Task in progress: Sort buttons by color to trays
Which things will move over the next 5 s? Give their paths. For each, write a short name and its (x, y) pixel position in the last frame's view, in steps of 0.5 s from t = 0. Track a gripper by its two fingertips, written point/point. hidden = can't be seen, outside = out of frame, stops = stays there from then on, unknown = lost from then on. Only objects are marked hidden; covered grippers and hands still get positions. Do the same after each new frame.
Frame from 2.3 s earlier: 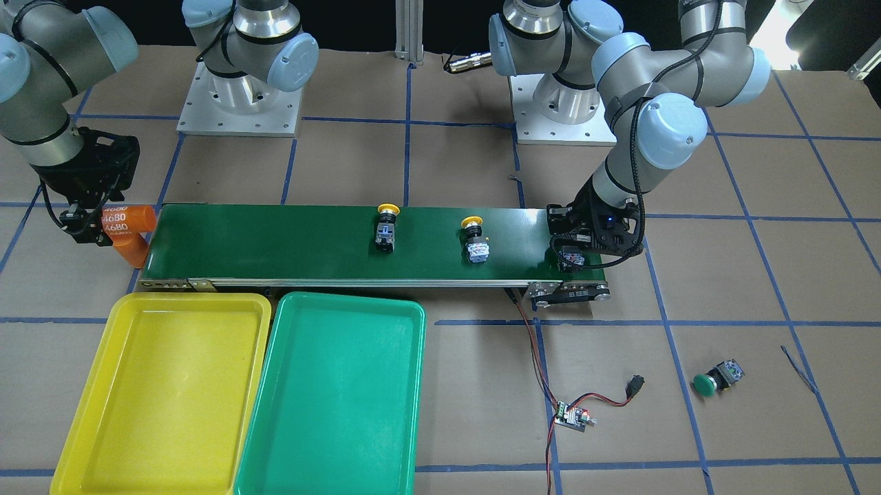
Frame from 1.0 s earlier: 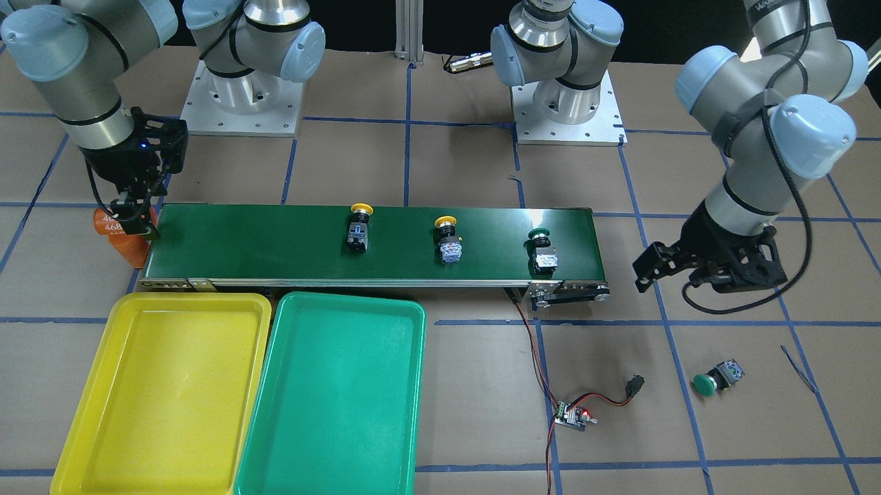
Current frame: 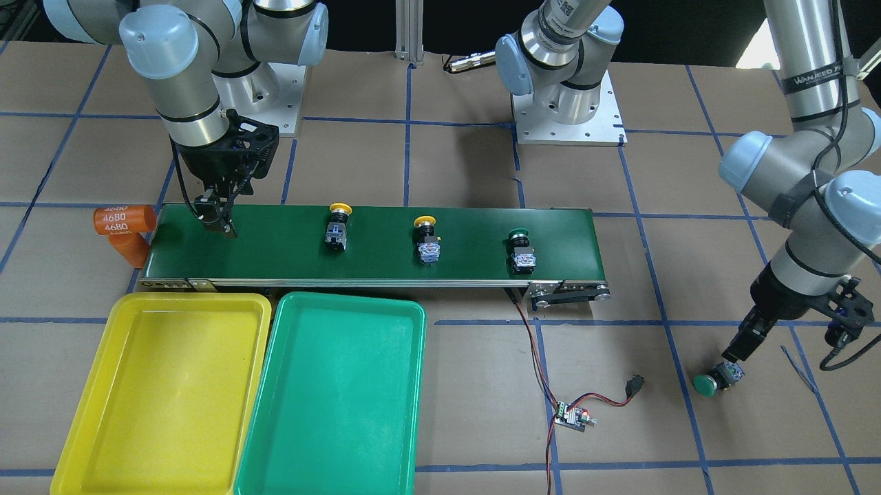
yellow-capped push button: (337, 227) (326, 227) (315, 227) (304, 227) (293, 227) (283, 227) (273, 228) (261, 235) (248, 245) (237, 266) (228, 303)
yellow-capped push button: (427, 239) (416, 239) (405, 239) (395, 239) (384, 239) (374, 239) (364, 239) (354, 239) (344, 239) (334, 239) (324, 239)
green-capped push button: (520, 250) (511, 250) (500, 250) (490, 250) (479, 250) (469, 250) (459, 250) (449, 250) (439, 250) (429, 250) (420, 250)
green-capped push button: (719, 378) (719, 378) (719, 378) (719, 378) (719, 378) (707, 357) (696, 336) (660, 307) (614, 274) (583, 254) (572, 251)
robot's left gripper: (747, 324)/(727, 358) (745, 336)/(746, 381) (729, 347)/(740, 396) (715, 351)/(729, 400) (705, 350)/(716, 394) (708, 361)/(712, 379) (696, 335)/(693, 351) (654, 288)/(643, 296) (606, 257)/(593, 261) (585, 236)/(571, 238) (590, 235)/(568, 235)
robot's right gripper: (249, 196)/(233, 235) (261, 200)/(223, 233) (270, 205)/(218, 217) (272, 208)/(222, 208) (274, 209)/(223, 209) (279, 217)/(229, 218) (282, 223)/(233, 224) (280, 227)/(237, 229) (264, 236)/(246, 236) (228, 285)/(208, 285) (195, 348)/(174, 348)

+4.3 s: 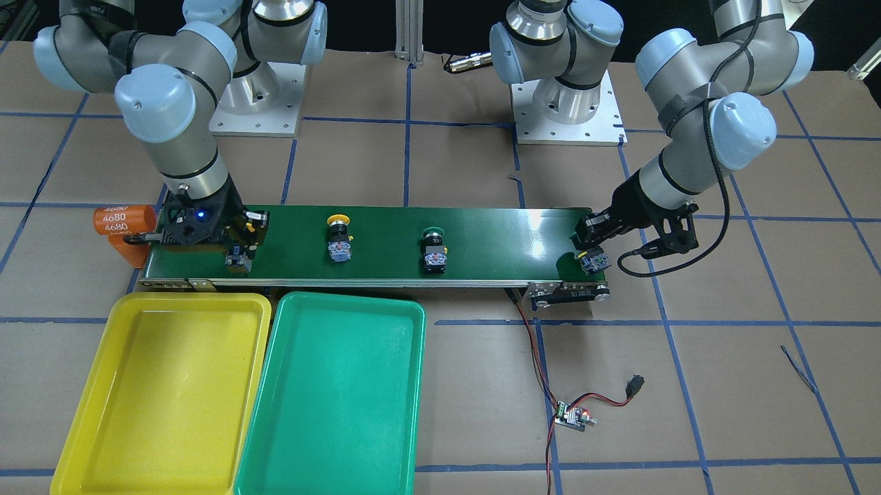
yellow-capped push button: (241, 250) (232, 287) (223, 324) (215, 356) stops
yellow-capped push button: (339, 239) (329, 239) (318, 238) (308, 238) (299, 239) (289, 240) (270, 257) (248, 276) (227, 296) (194, 326) (161, 356)
green-capped push button: (434, 250) (424, 250) (414, 250) (405, 250) (396, 250) (387, 249) (377, 249) (368, 249) (358, 249) (348, 249) (337, 249)
green-capped push button: (588, 256) (577, 252) (566, 249) (555, 246) (547, 245) (539, 245) (530, 244) (521, 244) (512, 243) (502, 244) (493, 245)
robot's left gripper: (590, 243)/(576, 246) (584, 234)/(570, 235) (604, 233)/(566, 233) (658, 232)/(609, 234) (725, 206)/(667, 214) (677, 200)/(614, 202) (662, 181)/(597, 181) (668, 170)/(604, 171) (665, 171)/(602, 173) (652, 168)/(589, 169) (641, 166)/(580, 166)
robot's right gripper: (251, 255)/(232, 255) (200, 327)/(179, 327) (201, 353)/(173, 354) (218, 326)/(159, 329) (242, 269)/(186, 269) (293, 247)/(242, 246) (304, 244)/(259, 243) (289, 251)/(266, 250) (243, 300)/(218, 299) (167, 350)/(140, 351) (166, 345)/(119, 351)

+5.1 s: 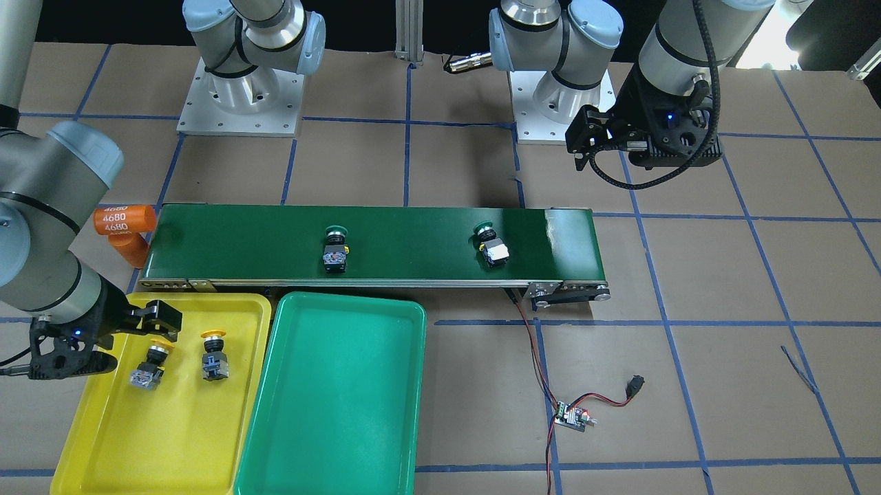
green-capped push button: (335, 249) (325, 249) (315, 249) (305, 249) (294, 250) (284, 250) (278, 263) (285, 308) (296, 366) (299, 382) (299, 382)
green-capped push button: (490, 245) (481, 245) (472, 245) (462, 245) (452, 245) (442, 245) (433, 244) (424, 243) (414, 243) (404, 243) (394, 243)
robot's right gripper: (171, 337)/(116, 343) (213, 284)/(156, 289) (247, 243)/(196, 246) (269, 244)/(216, 247) (300, 239)/(248, 242) (305, 246)/(266, 249) (296, 257)/(272, 258) (287, 321)/(260, 323) (301, 356)/(267, 360) (303, 341)/(241, 348) (265, 291)/(203, 298)

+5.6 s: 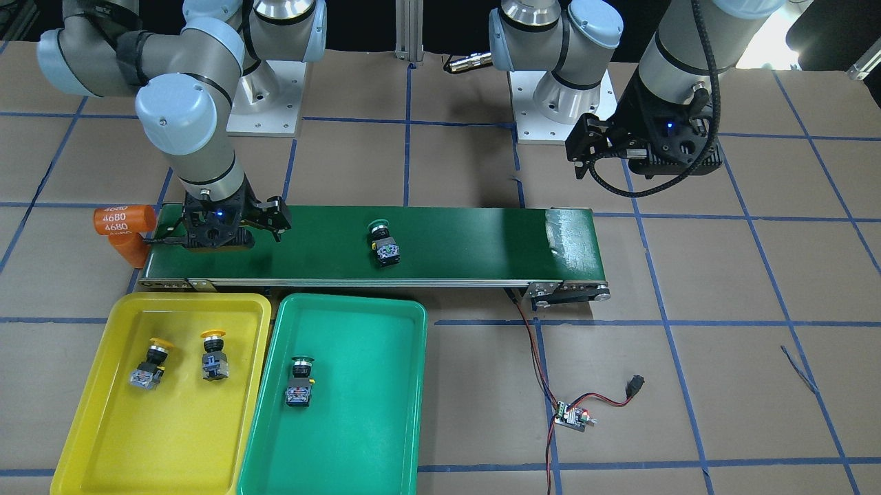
green-capped push button: (383, 242) (373, 242) (362, 242) (352, 242) (340, 242) (329, 242) (318, 242) (307, 242) (297, 243) (290, 245) (284, 248)
robot's right gripper: (276, 238)/(223, 241) (281, 237)/(229, 240) (280, 240)/(227, 243) (278, 241)/(225, 245) (272, 231)/(217, 234) (274, 225)/(219, 227) (279, 223)/(225, 225) (307, 220)/(254, 221) (313, 229)/(261, 230) (314, 245)/(266, 247) (301, 252)/(276, 253)

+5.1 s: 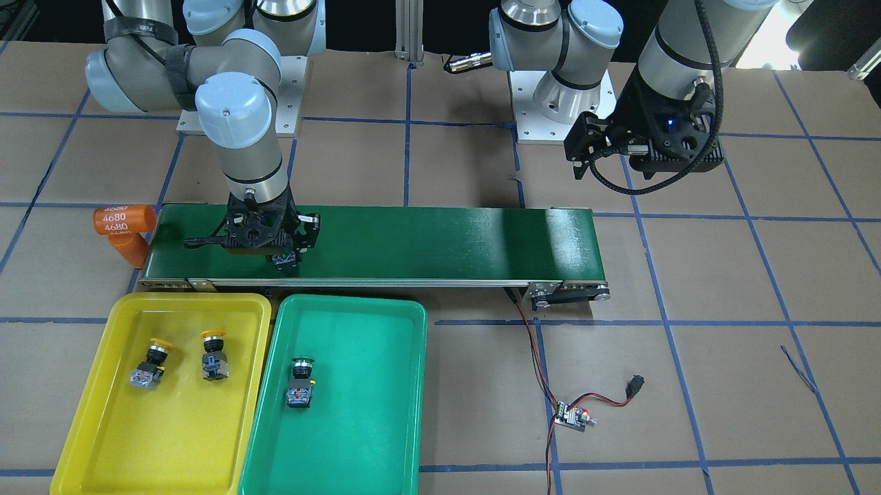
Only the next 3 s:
green-capped push button: (282, 249) (304, 292) (327, 335) (346, 371) stops
robot's right gripper: (299, 258)/(273, 258) (299, 319)/(270, 320) (324, 358)/(294, 361) (329, 338)/(266, 345) (295, 249)/(222, 254) (267, 183)/(191, 185) (267, 183)/(194, 183)

